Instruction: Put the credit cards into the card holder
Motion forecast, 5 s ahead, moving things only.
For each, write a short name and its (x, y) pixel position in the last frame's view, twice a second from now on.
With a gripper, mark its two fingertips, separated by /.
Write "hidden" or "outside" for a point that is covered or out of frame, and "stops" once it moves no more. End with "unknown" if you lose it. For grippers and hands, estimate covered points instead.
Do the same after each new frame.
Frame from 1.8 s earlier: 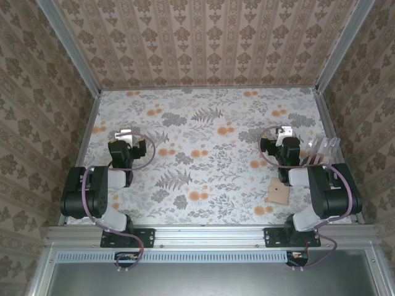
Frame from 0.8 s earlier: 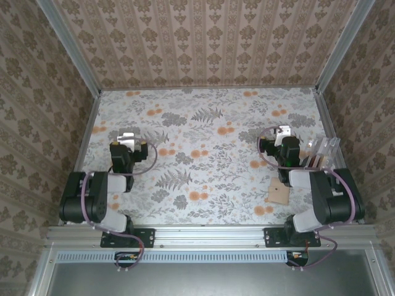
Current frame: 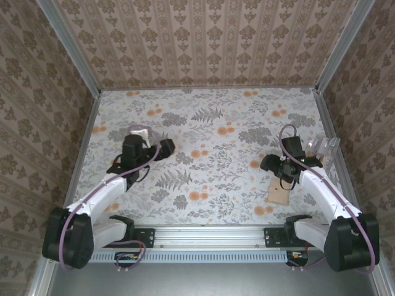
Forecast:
tan leather card holder: (279, 191) (273, 189) (246, 182) (231, 180) (220, 178) (217, 176) (216, 173) (219, 175) stops
robot's left gripper: (153, 147)/(170, 142) (172, 149)/(189, 147) (165, 147)/(184, 145) (166, 149)/(184, 147) (165, 151)/(184, 148) (194, 151)/(206, 151) (205, 163)/(215, 163) (210, 174)/(217, 174) (211, 175)/(218, 175) (211, 174)/(217, 173) (212, 169)/(215, 169)
robot's right gripper: (265, 165)/(280, 173) (254, 174)/(269, 180) (228, 167)/(238, 167) (232, 174)/(242, 175) (207, 167)/(214, 166) (226, 183)/(231, 183) (227, 175)/(231, 176) (227, 167)/(232, 168) (231, 171)/(235, 172) (228, 172)/(231, 173) (228, 170)/(232, 171)

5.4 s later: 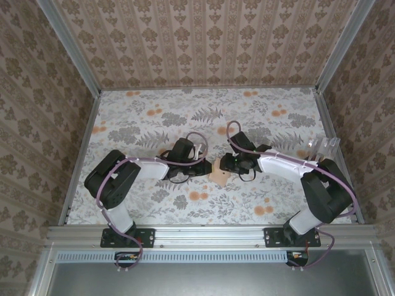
clear plastic card box: (318, 157) (318, 157) (318, 157) (318, 157) (318, 157) (318, 157) (318, 157) (318, 157) (317, 156) (308, 151) (300, 146)
orange credit card: hidden hidden hidden hidden hidden hidden (320, 165) (320, 165) (318, 164) (310, 159) (301, 153)
robot's left gripper: (212, 170)/(213, 170) (212, 170)/(212, 170) (210, 172)/(210, 172) (207, 175)/(208, 175) (194, 168)/(205, 167) (191, 157)/(203, 156) (193, 159)/(205, 158) (194, 160)/(205, 160) stops
robot's right gripper: (223, 167)/(230, 168) (222, 172)/(228, 173) (236, 173)/(240, 173) (237, 174)/(242, 174) (276, 140)/(286, 145) (332, 153)/(339, 162) (330, 164)/(334, 170) (328, 167)/(331, 172) (327, 167)/(329, 170) (325, 165)/(327, 168) (316, 160)/(317, 161)

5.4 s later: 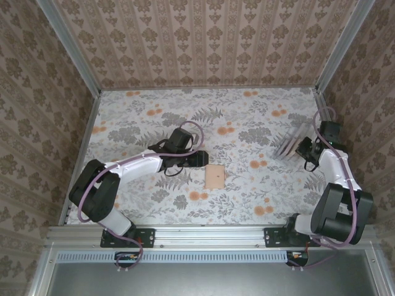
clear plastic card box: (293, 142) (262, 133) (233, 131) (223, 132) (218, 134) stops
orange credit card: (294, 149) (265, 139) (241, 135) (231, 135) (227, 136) (229, 136) stops
robot's left gripper: (195, 160)/(206, 160) (192, 157)/(203, 157) (184, 157)/(195, 156) (181, 157)/(192, 155) (181, 156)/(192, 155) (181, 156)/(192, 155) (180, 157)/(192, 155) (184, 155)/(196, 153) (187, 153)/(199, 150) stops
robot's right gripper: (300, 151)/(302, 152) (272, 139)/(274, 139) (245, 133)/(247, 133) (232, 134)/(235, 133) (233, 134)/(235, 133) (236, 133)/(237, 132) (236, 127)/(244, 123) (227, 132)/(235, 127) (226, 136)/(235, 130) (228, 135)/(236, 129) (229, 132)/(234, 129)

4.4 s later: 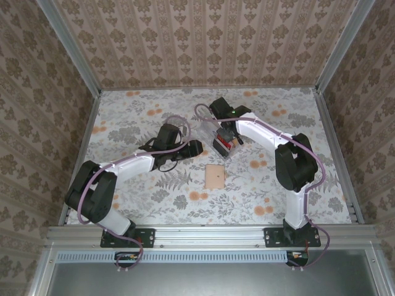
orange credit card: (230, 136) (230, 136) (231, 136) (233, 134) (233, 134) (233, 132) (229, 132) (224, 136) (219, 140) (218, 139) (216, 138)
robot's left gripper: (189, 152)/(201, 148) (189, 152)/(201, 148) (189, 152)/(201, 148) (189, 152)/(201, 149) (190, 152)/(202, 149) (191, 148)/(202, 143) (196, 136)/(204, 127) (205, 140)/(213, 132) (209, 140)/(214, 135) (212, 138)/(213, 136) (210, 135)/(210, 135)
robot's right gripper: (228, 136)/(236, 130) (229, 132)/(234, 128) (230, 131)/(233, 129) (230, 130)/(231, 129) (229, 128)/(230, 128) (233, 129)/(235, 129) (229, 127)/(230, 128) (225, 138)/(225, 138) (224, 138)/(224, 138) (222, 138)/(223, 139) (219, 137)/(221, 140)

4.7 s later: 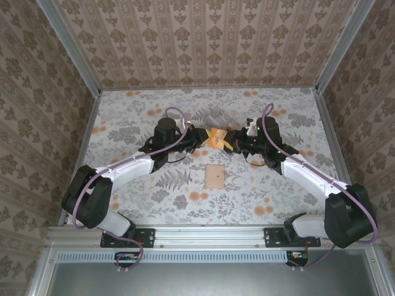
orange credit card: (217, 138) (215, 138) (215, 147) (217, 161) (222, 173) (234, 174) (238, 175) stops
robot's left gripper: (211, 136)/(211, 135) (209, 135)/(209, 135) (199, 152)/(205, 145) (187, 165)/(196, 159) (184, 169)/(195, 164) (192, 166)/(205, 164) (202, 169)/(220, 170) (204, 171)/(225, 174) (202, 172)/(223, 177) (201, 167)/(219, 171) (201, 169)/(204, 170)
robot's right gripper: (221, 138)/(222, 140) (218, 138)/(219, 140) (224, 148)/(224, 148) (222, 161)/(223, 161) (223, 169)/(223, 169) (237, 172)/(237, 172) (240, 174)/(240, 174) stops

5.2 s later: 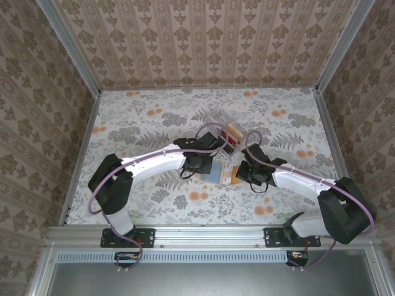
tan leather card holder: (208, 172) (214, 175) (216, 176) stops
orange credit card: (238, 175) (233, 170) (233, 172) (235, 174) (233, 174) (232, 175) (236, 173) (235, 174) (232, 173) (228, 174) (226, 173)
robot's left gripper: (201, 168)/(201, 168) (204, 176)/(204, 176) (207, 176)/(207, 176) (207, 176)/(207, 176) (207, 177)/(207, 177) (207, 178)/(207, 178) (207, 179)/(207, 179) (207, 179)/(207, 179) (207, 180)/(207, 179) (207, 180)/(208, 179) (202, 178)/(209, 175)
robot's right gripper: (242, 175)/(242, 175) (234, 169)/(235, 169) (234, 170)/(234, 171) (237, 172)/(237, 172) (234, 172)/(234, 172) (233, 172)/(233, 172) (238, 171)/(239, 171) (236, 172)/(236, 172) (230, 171)/(231, 171) (223, 171)/(224, 172) (225, 173)/(225, 173)

